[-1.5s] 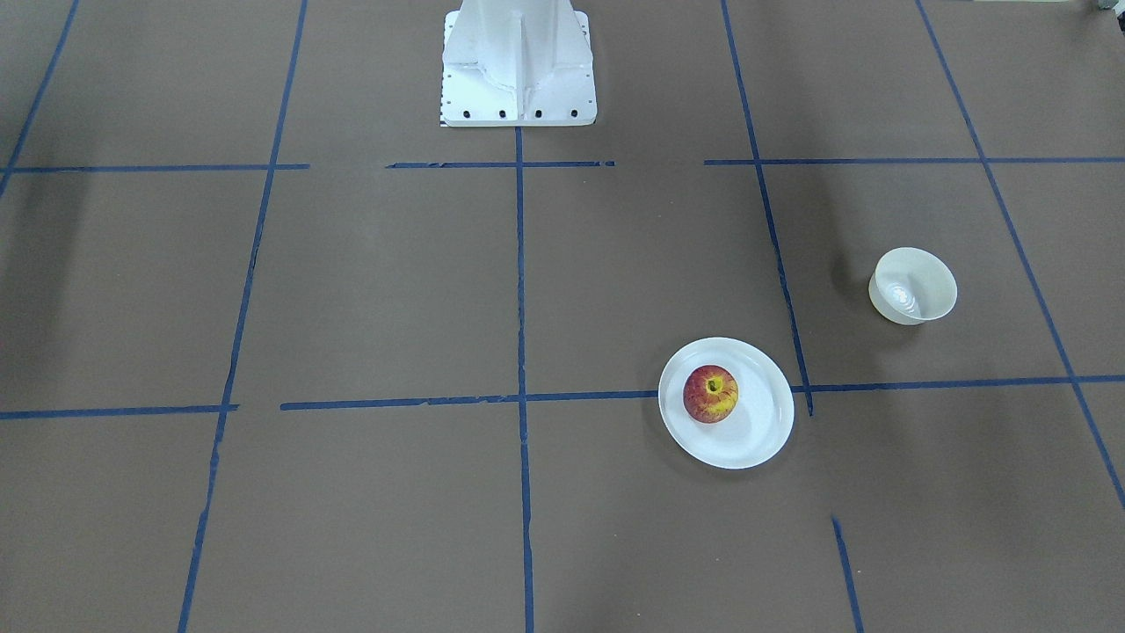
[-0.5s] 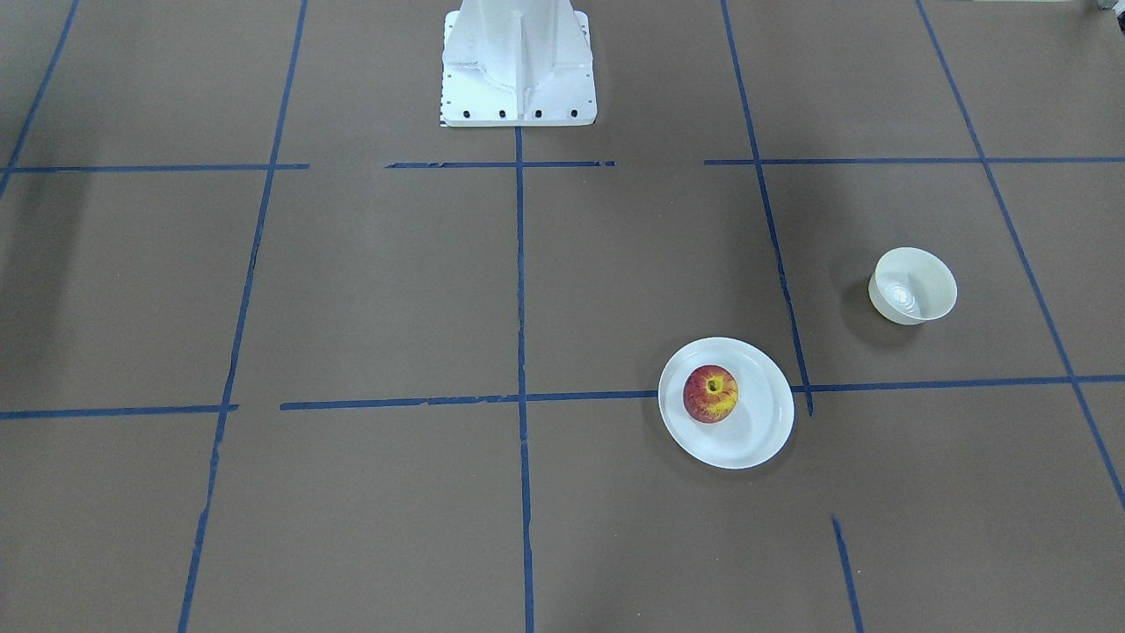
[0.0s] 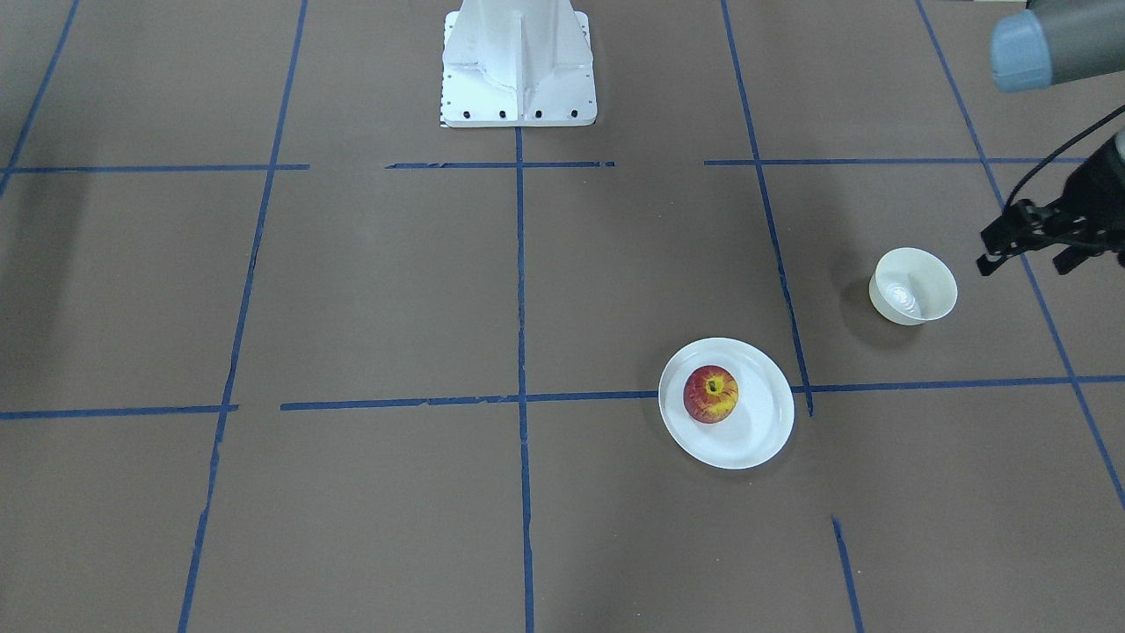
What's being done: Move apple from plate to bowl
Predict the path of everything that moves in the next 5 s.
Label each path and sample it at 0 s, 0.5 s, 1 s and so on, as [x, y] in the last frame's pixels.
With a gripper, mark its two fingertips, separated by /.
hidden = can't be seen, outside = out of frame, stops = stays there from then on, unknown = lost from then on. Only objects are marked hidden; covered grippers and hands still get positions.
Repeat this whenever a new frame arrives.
red and yellow apple: [710, 394] [710, 394] [710, 394] [710, 394] [710, 394] [710, 394] [710, 394] [710, 394] [710, 394] [710, 394] [753, 355]
robot's left gripper: [1056, 270]/[984, 270] [881, 317]/[811, 321] [782, 395]/[716, 405] [742, 405]/[679, 416] [750, 414]/[687, 424] [751, 414]/[688, 423] [752, 400]/[691, 407] [736, 380]/[676, 386] [733, 379]/[673, 385] [735, 382]/[676, 388] [732, 388]/[685, 392]

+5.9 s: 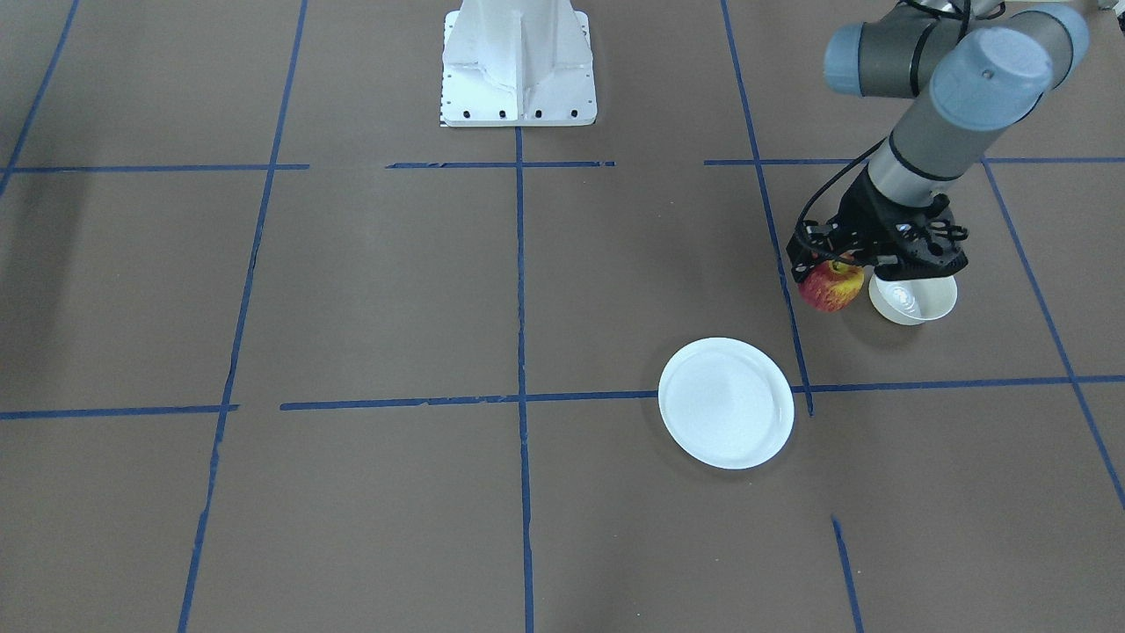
red and yellow apple: [831, 283] [894, 250] [913, 259] [925, 266] [919, 268] stops
robot's left gripper: [841, 279]/[795, 282] [924, 240]/[880, 243] [939, 257]/[896, 260] [940, 265]/[897, 267] [950, 265]/[891, 266] [987, 276]/[922, 272] outside/[1047, 287] outside outside outside outside

